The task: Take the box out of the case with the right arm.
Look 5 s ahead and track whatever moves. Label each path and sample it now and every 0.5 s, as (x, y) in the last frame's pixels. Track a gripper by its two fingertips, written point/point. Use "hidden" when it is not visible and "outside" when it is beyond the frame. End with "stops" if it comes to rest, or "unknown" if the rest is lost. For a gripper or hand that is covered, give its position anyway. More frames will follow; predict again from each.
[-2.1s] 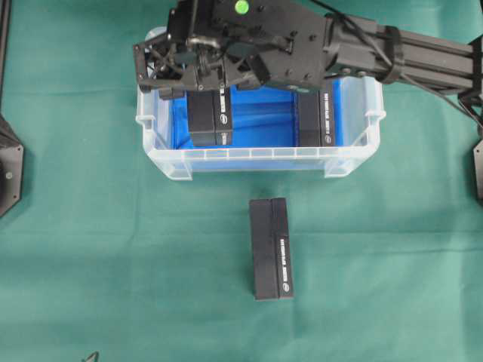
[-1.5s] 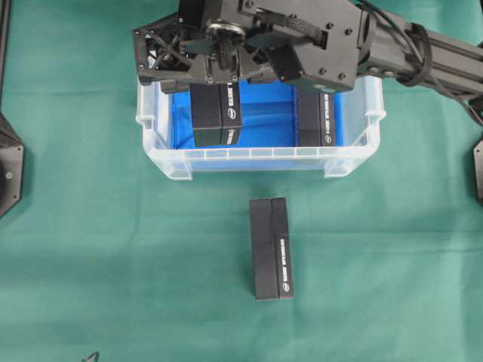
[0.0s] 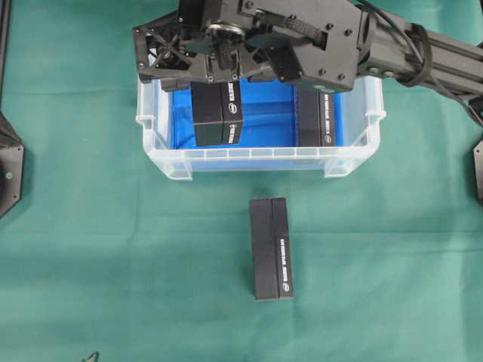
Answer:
black cardboard box: (217, 78) (217, 78) (216, 79) (213, 91) (209, 142) (206, 209) (205, 223) (203, 238) (202, 244) (204, 249) (205, 250)
robot's right gripper: (187, 65)/(238, 66) (187, 65)/(238, 66) (187, 65)/(238, 66) (185, 75)/(236, 78) (181, 135)/(233, 136) (179, 217)/(232, 217) (178, 225)/(232, 224) (176, 230)/(226, 230) (182, 240)/(225, 242) (185, 247)/(224, 249) (187, 247)/(225, 249)

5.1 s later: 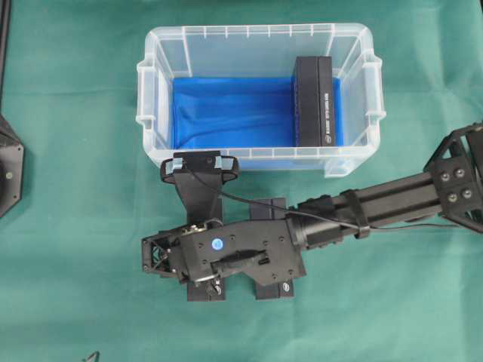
robot's right gripper: (185, 247)/(226, 249) (177, 247)/(229, 250) (181, 233)/(237, 237) (183, 225)/(239, 229) (218, 221)/(278, 224) (294, 220)/(354, 222) (405, 220)/(464, 225) (408, 192)/(466, 192) (409, 113)/(467, 112) (409, 87)/(466, 88) (409, 88)/(466, 88)

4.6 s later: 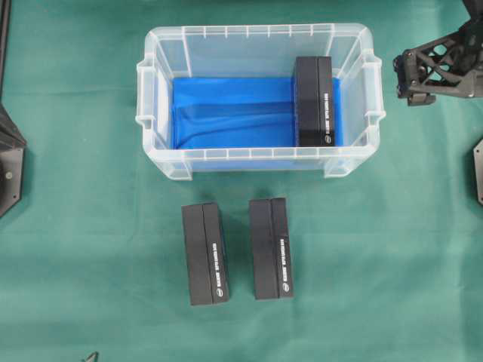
robot's right gripper: (409, 88)/(466, 88) (409, 88)/(465, 88) (337, 83)/(392, 81) (303, 84)/(358, 81) (302, 85)/(356, 82) (302, 85)/(356, 83) (301, 87)/(355, 84) (301, 88)/(355, 85) (301, 88)/(355, 86) (299, 92)/(353, 90) (293, 102)/(344, 98)

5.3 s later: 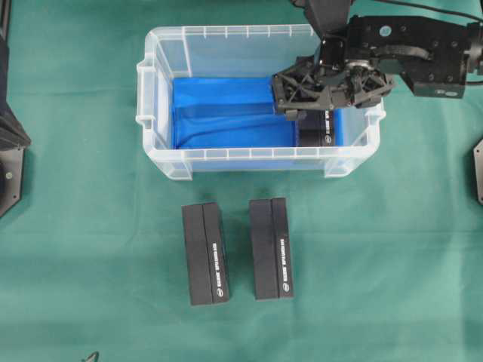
black cardboard box: (313, 103) (313, 103) (314, 103) (316, 103) (319, 100) (327, 92) (342, 79) (347, 73) stops
robot's right gripper: (295, 107)/(346, 104) (291, 110)/(340, 108) (291, 111)/(339, 109) (297, 109)/(333, 109) (297, 109)/(333, 108) (308, 89)/(349, 87) (322, 63)/(368, 62) (328, 54)/(376, 53) stops

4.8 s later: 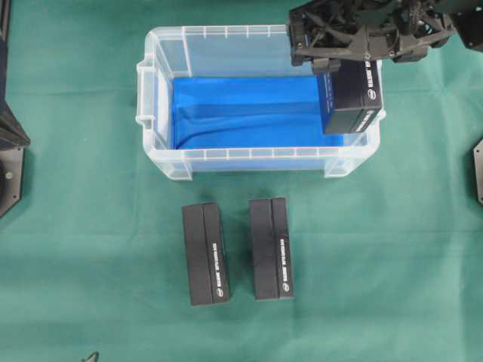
black cardboard box: (348, 72) (348, 72) (350, 77) (354, 110) (361, 174) (356, 232) (352, 236) (348, 238) (343, 240) (337, 244) (338, 247)
robot's right gripper: (328, 55)/(376, 53) (328, 54)/(376, 53) (329, 57)/(377, 55) (333, 103)/(382, 101) (341, 171)/(392, 169) (338, 232)/(390, 229) (344, 230)/(394, 228) (333, 236)/(376, 238) (330, 239)/(368, 242) (323, 241)/(361, 244) (322, 238)/(374, 241)

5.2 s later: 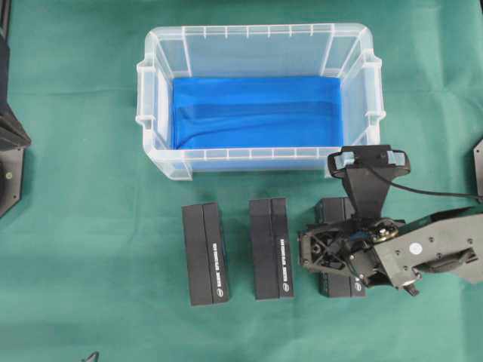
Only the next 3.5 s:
robot's right gripper: (322, 237)/(374, 241) (318, 234)/(372, 237) (328, 215)/(391, 215) (334, 210)/(397, 210) (385, 196)/(448, 197) (425, 191)/outside (420, 158)/(480, 160) (421, 92)/(481, 91)

